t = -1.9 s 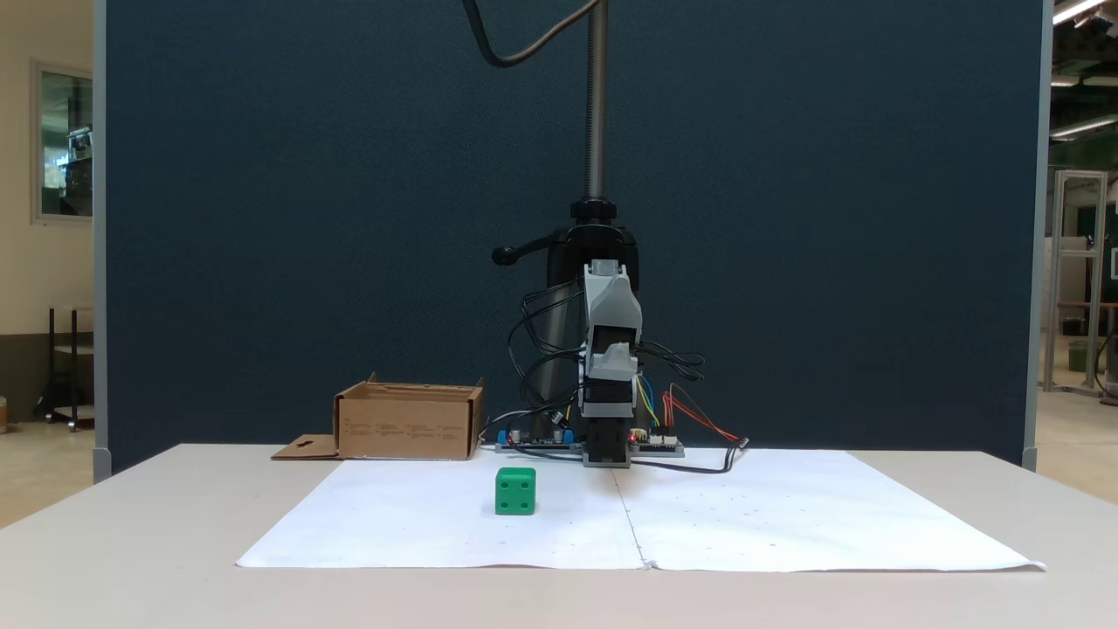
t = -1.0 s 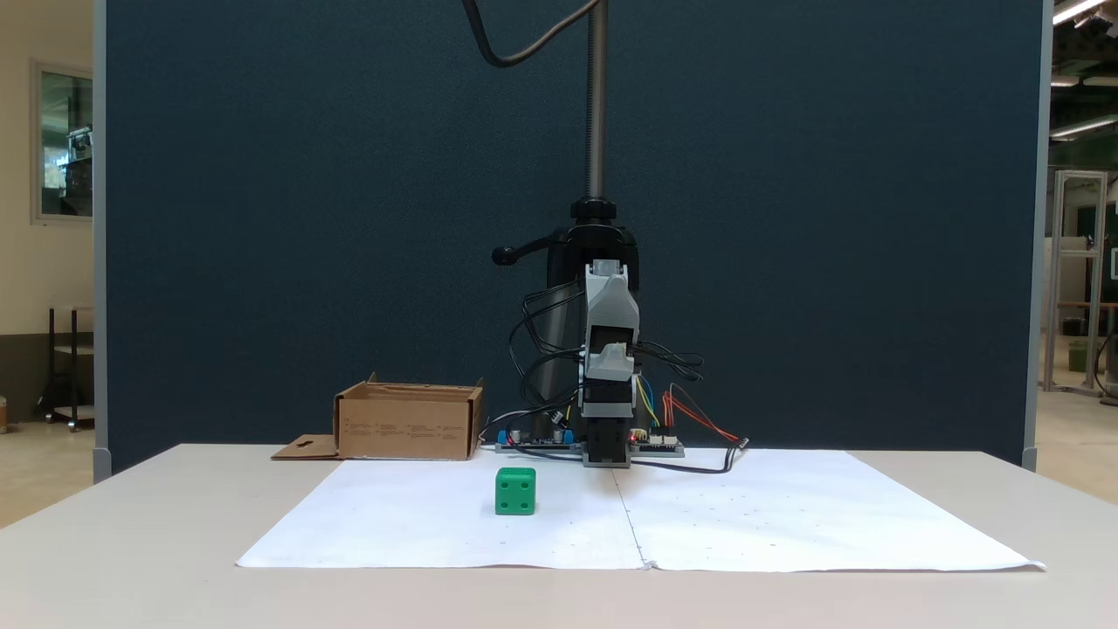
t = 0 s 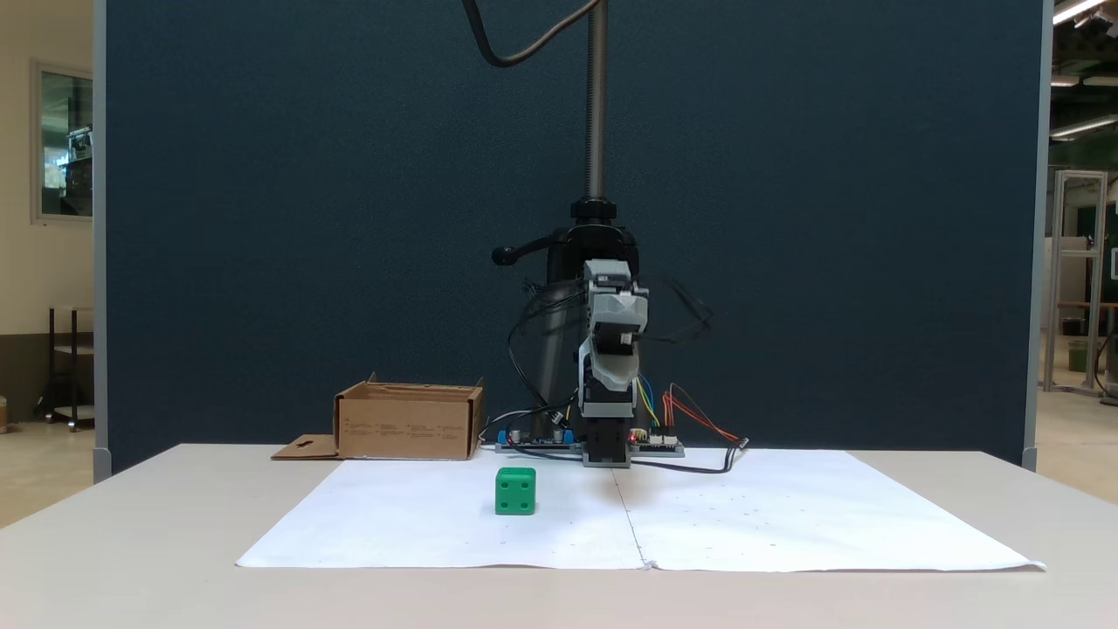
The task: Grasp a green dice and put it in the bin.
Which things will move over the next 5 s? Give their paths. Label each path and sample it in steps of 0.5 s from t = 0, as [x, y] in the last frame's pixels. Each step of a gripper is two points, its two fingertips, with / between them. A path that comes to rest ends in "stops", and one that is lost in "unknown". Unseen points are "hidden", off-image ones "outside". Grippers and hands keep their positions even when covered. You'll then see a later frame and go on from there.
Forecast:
gripper: [638, 250]/[634, 312] [637, 220]/[631, 279] [622, 335]/[617, 358] [595, 334]/[590, 357] [559, 358]/[557, 375] [513, 384]/[519, 393] [509, 401]/[515, 407] [502, 426]/[509, 429] [504, 445]/[511, 446] [501, 455]/[507, 458] [494, 493]/[501, 490]

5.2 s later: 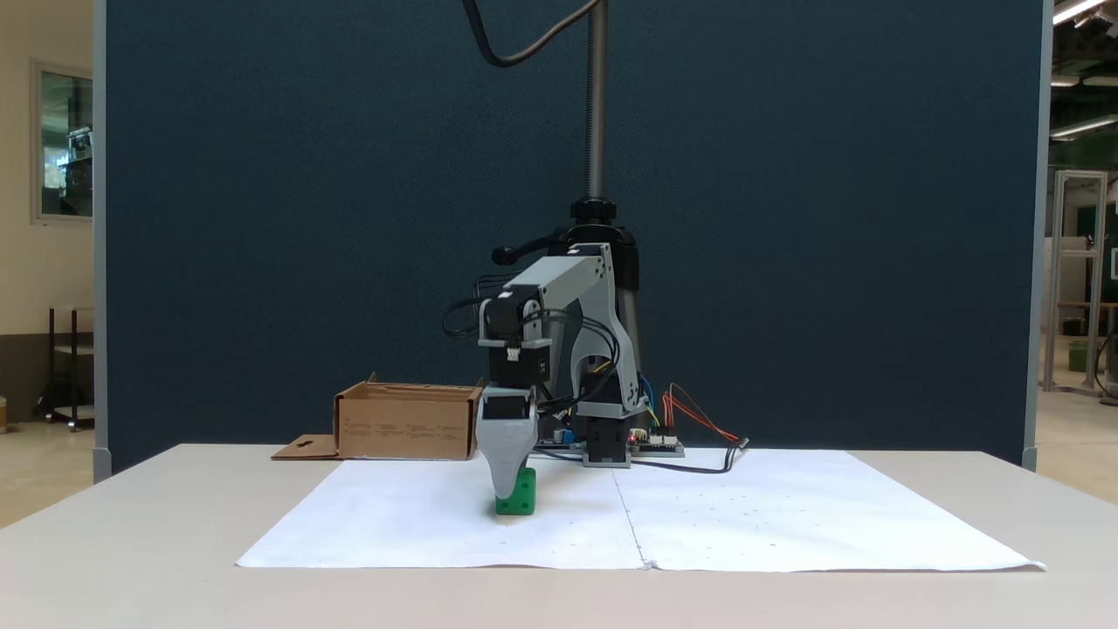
green dice: [515, 491] [515, 491] [515, 491] [515, 491] [513, 487] [475, 421] [439, 360] [429, 360] [418, 360] hidden hidden
gripper: [487, 497]/[496, 494] [490, 507]/[498, 502] [490, 515]/[497, 511] [490, 520]/[496, 517] [490, 521]/[494, 518] [506, 406]/[509, 411] [372, 359]/[393, 368] [361, 354]/[383, 363] [360, 355]/[382, 363] [340, 354]/[380, 369] [289, 271]/[331, 310]

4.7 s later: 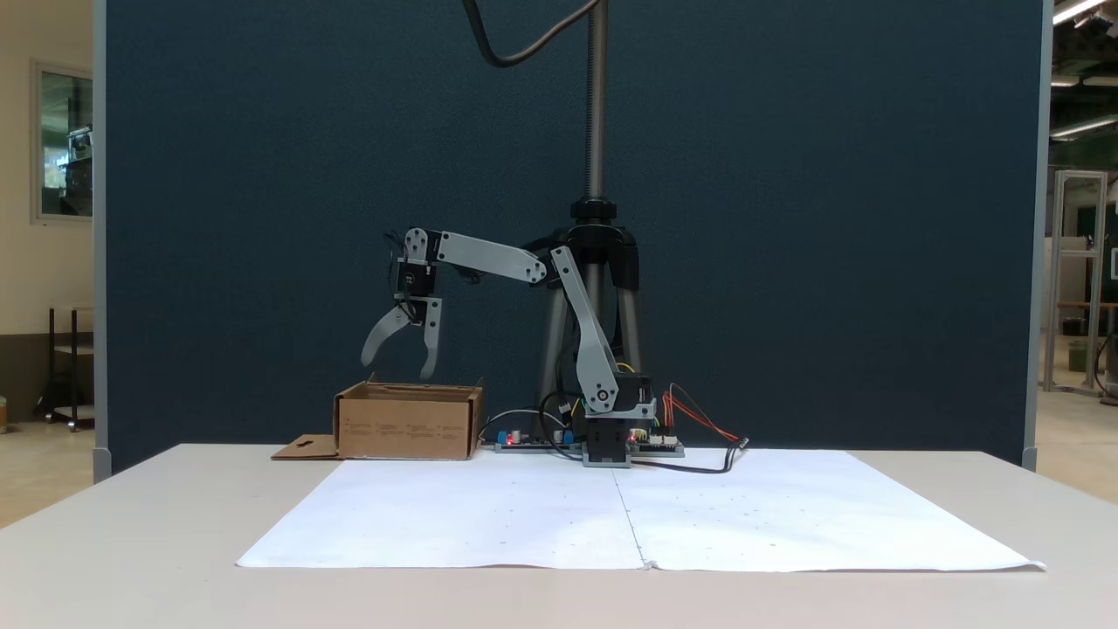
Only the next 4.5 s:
gripper: [333, 349]/[376, 367] [328, 216]/[363, 270] [548, 165]/[558, 232] [608, 202]/[611, 265] [618, 286]/[619, 346] [620, 363]/[620, 418] [619, 321]/[620, 378] [609, 257]/[609, 306] [620, 235]/[623, 274] [620, 235]/[624, 274]

